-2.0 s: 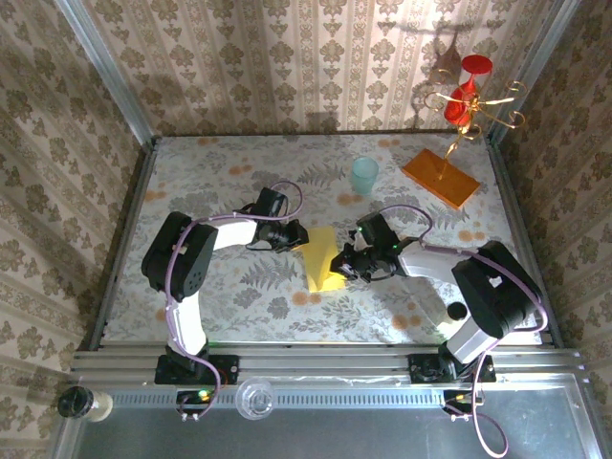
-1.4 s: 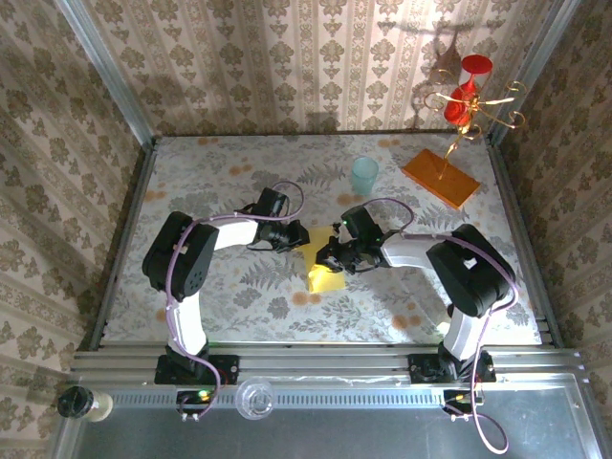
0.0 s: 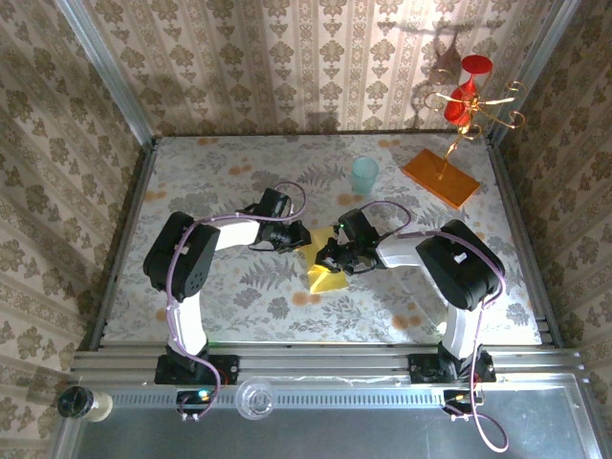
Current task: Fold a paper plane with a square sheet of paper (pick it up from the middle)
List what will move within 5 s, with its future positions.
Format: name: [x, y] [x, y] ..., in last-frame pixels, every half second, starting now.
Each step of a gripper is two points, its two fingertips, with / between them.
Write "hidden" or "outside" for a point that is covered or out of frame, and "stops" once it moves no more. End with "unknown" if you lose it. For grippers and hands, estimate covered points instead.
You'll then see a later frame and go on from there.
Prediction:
robot's left gripper: [307, 244]/[310, 243] [307, 244]/[310, 243] [307, 244]/[310, 243] [307, 244]/[311, 242] [295, 230]/[302, 227] [291, 249]/[298, 245] [309, 256]/[309, 256] [315, 257]/[315, 257] [312, 262]/[312, 262] stops

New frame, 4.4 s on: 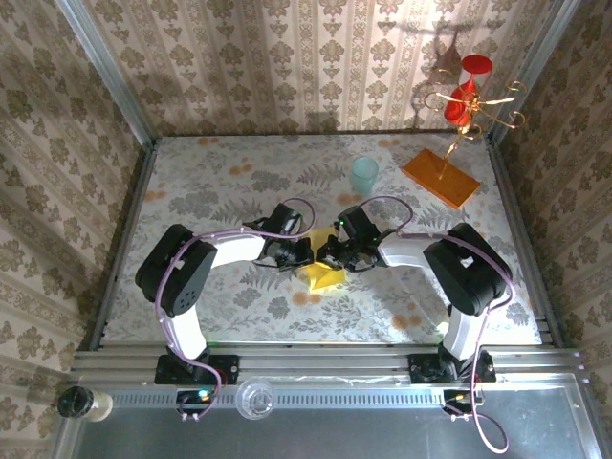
robot's left gripper: [311, 263]/[311, 262] [311, 263]/[311, 263] [311, 264]/[311, 264] [312, 263]/[313, 263] [315, 261]/[316, 261] [315, 261]/[315, 261] [314, 257]/[314, 257] [313, 265]/[313, 265] [315, 269]/[315, 268] [318, 272]/[319, 272] [316, 276]/[317, 276]
robot's right gripper: [318, 260]/[319, 260] [322, 261]/[322, 261] [327, 259]/[327, 259] [346, 248]/[347, 249] [332, 250]/[333, 251] [323, 265]/[323, 265] stops

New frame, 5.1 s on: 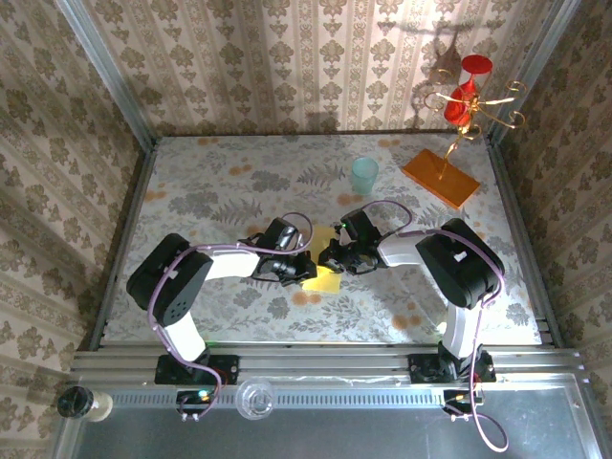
robot's left gripper: [316, 276]/[317, 276] [314, 277]/[314, 277] [304, 287]/[304, 287] [302, 276]/[302, 275] [307, 276]/[308, 276] [307, 277]/[308, 276] [307, 276]/[308, 276] [310, 279]/[310, 278] [308, 280]/[309, 280] [311, 275]/[312, 275] [312, 257]/[317, 255]
robot's right gripper: [320, 264]/[320, 265] [320, 265]/[320, 265] [321, 265]/[321, 265] [320, 265]/[321, 265] [319, 263]/[319, 264] [316, 265]/[317, 266] [315, 273]/[315, 273] [315, 273]/[315, 273] [324, 261]/[325, 262] [344, 246]/[347, 248] [340, 245]/[350, 250]

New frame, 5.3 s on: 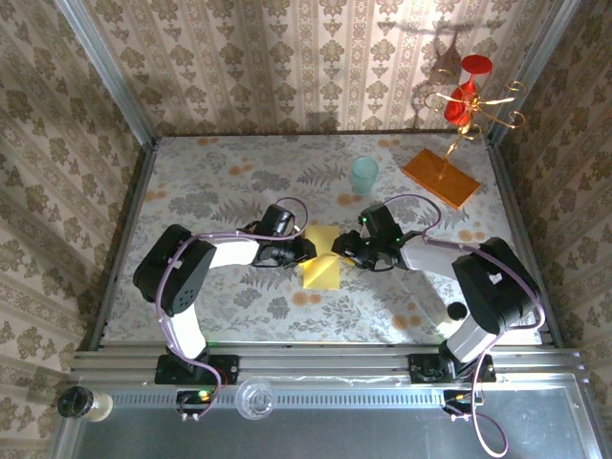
yellow folded paper: [321, 257] [321, 256] [322, 255] [322, 255] [322, 255] [321, 255] [321, 255] [309, 222] [302, 201] [301, 198] [301, 196]
robot's left gripper: [311, 258]/[316, 255] [311, 256]/[315, 253] [310, 255]/[314, 253] [310, 256]/[314, 253] [310, 256]/[314, 253] [310, 255]/[314, 253] [308, 254]/[313, 250] [277, 226]/[290, 215] [274, 216]/[287, 203] [286, 210]/[294, 200] [291, 204]/[295, 198]
robot's right gripper: [335, 249]/[345, 255] [332, 256]/[338, 260] [331, 259]/[337, 263] [330, 258]/[335, 262] [328, 256]/[332, 259] [323, 256]/[326, 259] [323, 258]/[324, 259] [318, 233]/[318, 233] [307, 203]/[307, 203] [304, 199]/[305, 199] [306, 197]/[307, 197]

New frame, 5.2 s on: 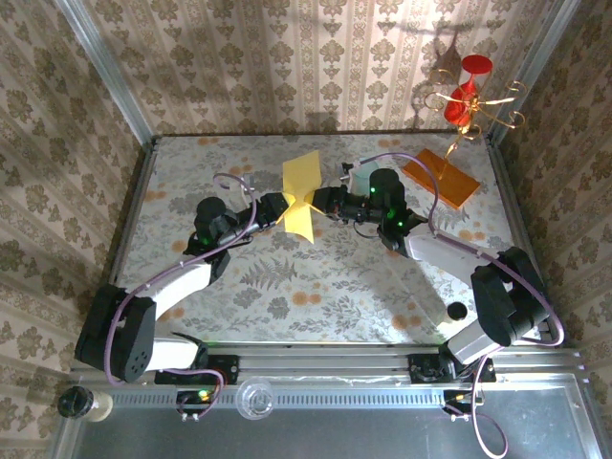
yellow folded paper: [300, 195] [301, 193] [299, 197] [286, 206] [272, 221] [279, 238] [282, 244] [282, 244] [287, 245] [299, 249] [311, 253]
robot's left gripper: [291, 203]/[294, 198] [292, 202]/[294, 199] [292, 203]/[292, 203] [277, 211]/[278, 211] [261, 223]/[262, 223] [288, 238]/[293, 242] [280, 234]/[301, 237] [226, 241]/[256, 230] [227, 244]/[255, 231] [233, 245]/[260, 231] [254, 248]/[280, 236]
robot's right gripper: [307, 196]/[307, 197] [307, 199]/[308, 200] [307, 200]/[310, 203] [328, 199]/[340, 208] [358, 206]/[374, 216] [376, 214]/[391, 226] [364, 224]/[377, 232] [295, 242]/[299, 243] [284, 249]/[289, 249] [301, 257]/[306, 256] [322, 254]/[333, 253]

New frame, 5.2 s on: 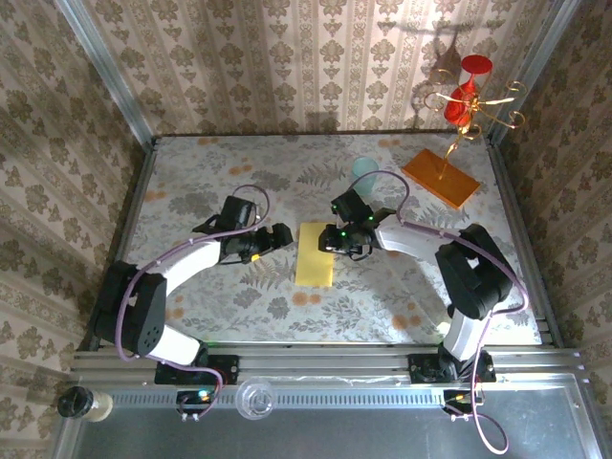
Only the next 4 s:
robot's left gripper: [264, 251]/[289, 240] [278, 259]/[300, 249] [286, 265]/[298, 260] [291, 277]/[301, 274] [293, 280]/[303, 276] [295, 281]/[305, 277] [306, 272]/[314, 266] [304, 265]/[308, 261] [304, 259]/[307, 256]

